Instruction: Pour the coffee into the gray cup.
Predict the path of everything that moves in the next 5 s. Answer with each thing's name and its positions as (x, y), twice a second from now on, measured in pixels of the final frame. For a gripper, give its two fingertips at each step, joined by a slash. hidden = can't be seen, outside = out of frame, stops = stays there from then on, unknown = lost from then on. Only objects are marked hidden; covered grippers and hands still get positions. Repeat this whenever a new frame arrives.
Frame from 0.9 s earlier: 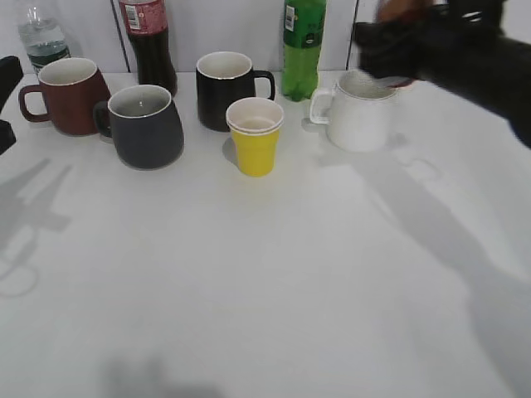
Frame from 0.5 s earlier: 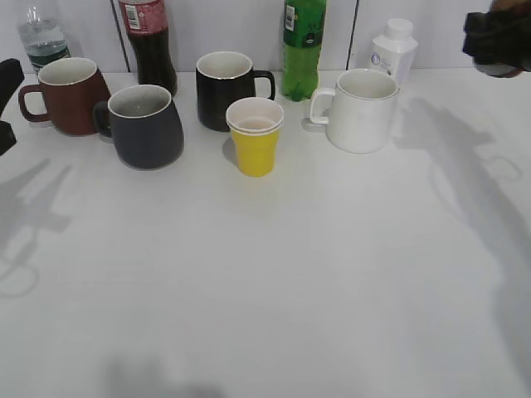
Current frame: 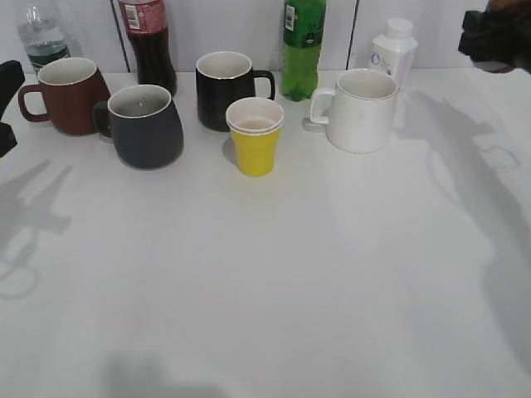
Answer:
brown Nescafe coffee bottle: (508, 17) (471, 65) (456, 83) stops
robot's left gripper: outside/(17, 69) outside/(17, 69) outside/(18, 74) outside/(18, 74) outside/(19, 76) outside/(23, 109) outside/(9, 179) outside outside outside outside
robot's right gripper: (471, 20)/(511, 18) (436, 75)/(472, 72) (425, 93)/(460, 90) (425, 89)/(469, 85) (434, 132)/(478, 130) (463, 114)/(508, 111) (527, 173)/outside (512, 172)/outside outside outside outside

